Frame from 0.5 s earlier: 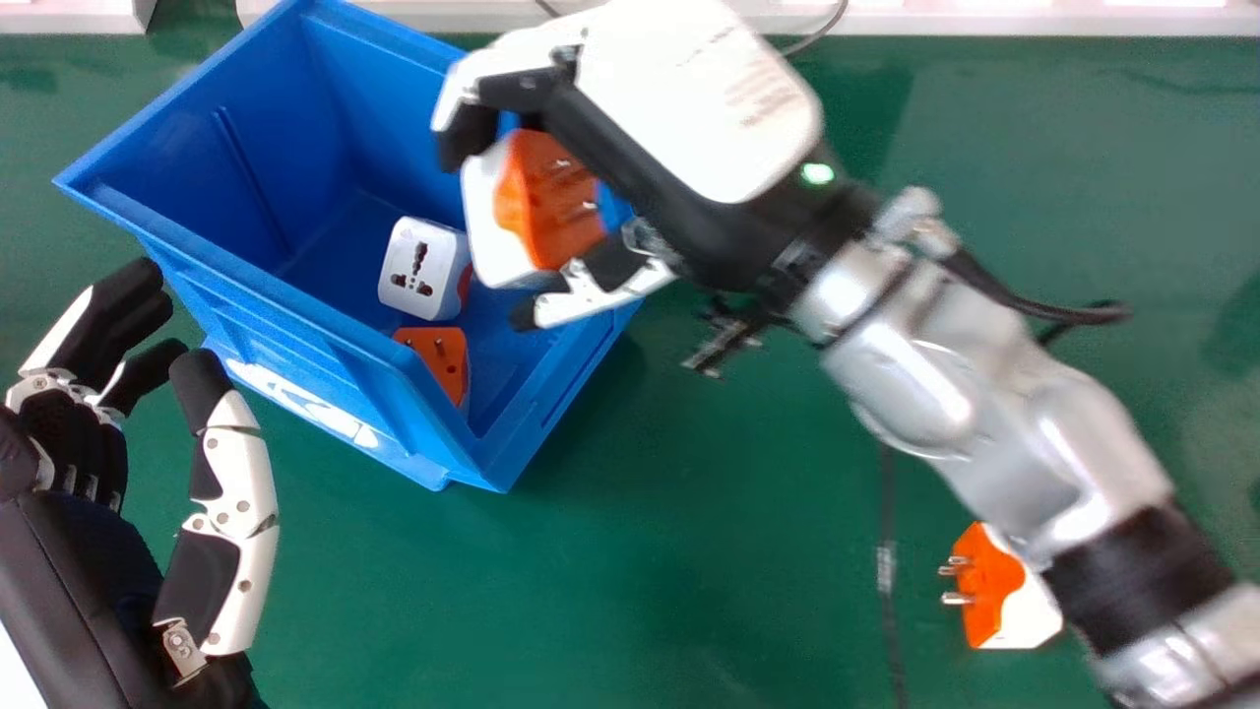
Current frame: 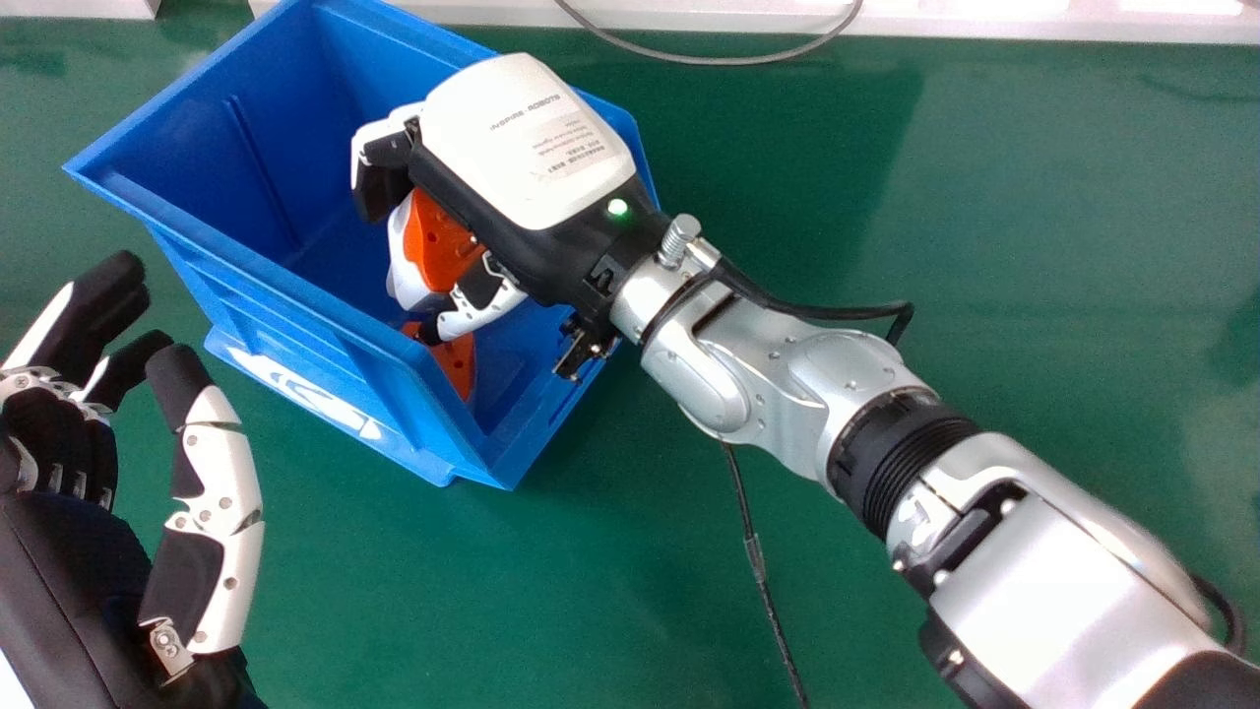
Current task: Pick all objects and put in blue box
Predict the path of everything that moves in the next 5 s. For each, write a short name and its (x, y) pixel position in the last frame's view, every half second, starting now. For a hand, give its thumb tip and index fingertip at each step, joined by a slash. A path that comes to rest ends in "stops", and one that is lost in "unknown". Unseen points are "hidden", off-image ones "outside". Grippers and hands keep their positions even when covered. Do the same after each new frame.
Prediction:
orange and white plug adapter: (441, 246) (453, 266) (465, 286) (474, 303) (470, 313) stops
orange and white plug adapter: hidden hidden hidden (1006, 587) (1006, 587) (1006, 587) (1006, 587) (1006, 579) (1001, 534) (992, 470) (943, 381)
left robot hand: (167, 358)/(130, 262) (173, 360)/(135, 264) (179, 361)/(140, 266) (184, 367)/(145, 272) (189, 388)/(152, 291) (193, 394)/(160, 301) stops
right robot hand: (413, 331)/(372, 209) (433, 335)/(391, 138) (453, 339)/(410, 68) (558, 397)/(513, 74) (1006, 668)/(951, 386) (1057, 707)/(1002, 441) (1019, 670)/(971, 446) (989, 643)/(957, 487) (970, 601)/(959, 467) (956, 542)/(961, 406) (905, 459)/(916, 314)

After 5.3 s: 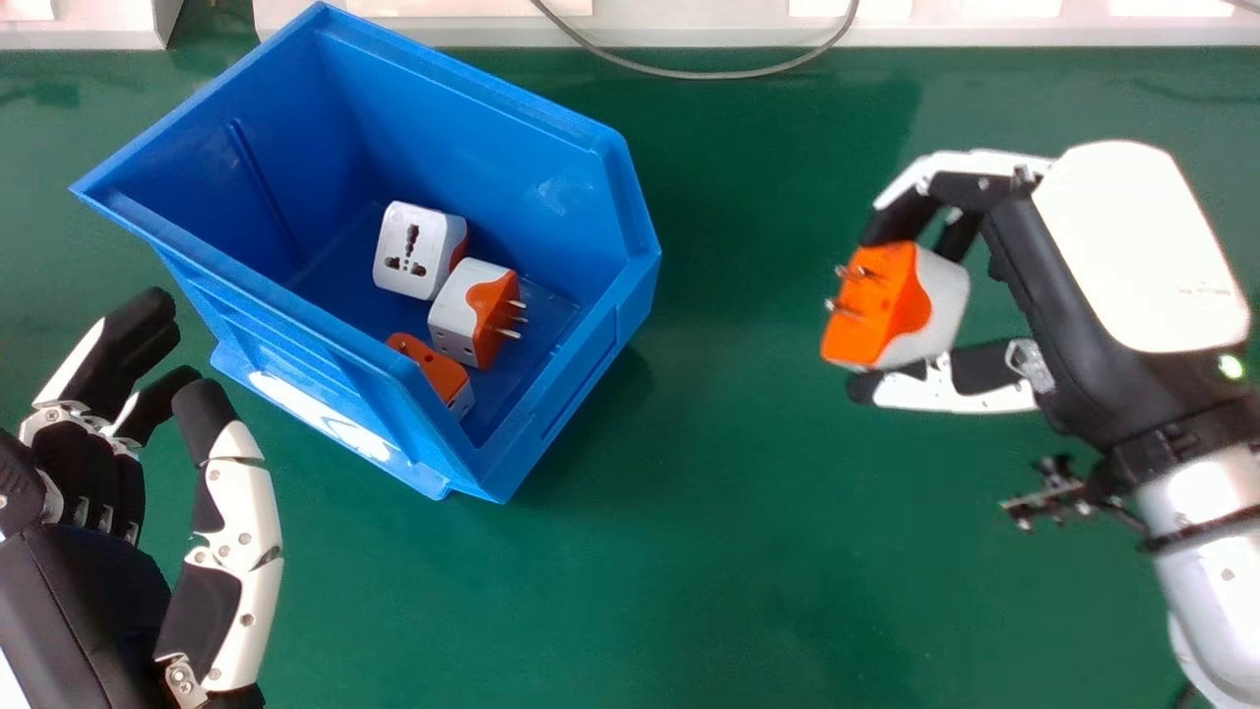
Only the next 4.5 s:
orange and white plug adapter: (894, 307) (638, 205) (469, 114) (372, 45) (374, 238) (299, 284) stops
left robot hand: (193, 392)/(161, 299) (193, 376)/(163, 284) (173, 353)/(134, 256) (167, 364)/(130, 272) (171, 366)/(132, 274) (177, 364)/(138, 272) (195, 364)/(152, 266) (189, 380)/(152, 284) stops
right robot hand: (856, 388)/(870, 238) (604, 299)/(622, 122) (435, 205)/(433, 35) (346, 132)/(343, 0) (317, 152)/(276, 0) (244, 152)/(246, 0) (417, 169)/(516, 0) (728, 406)/(894, 191) (853, 384)/(933, 163) (841, 382)/(929, 162)

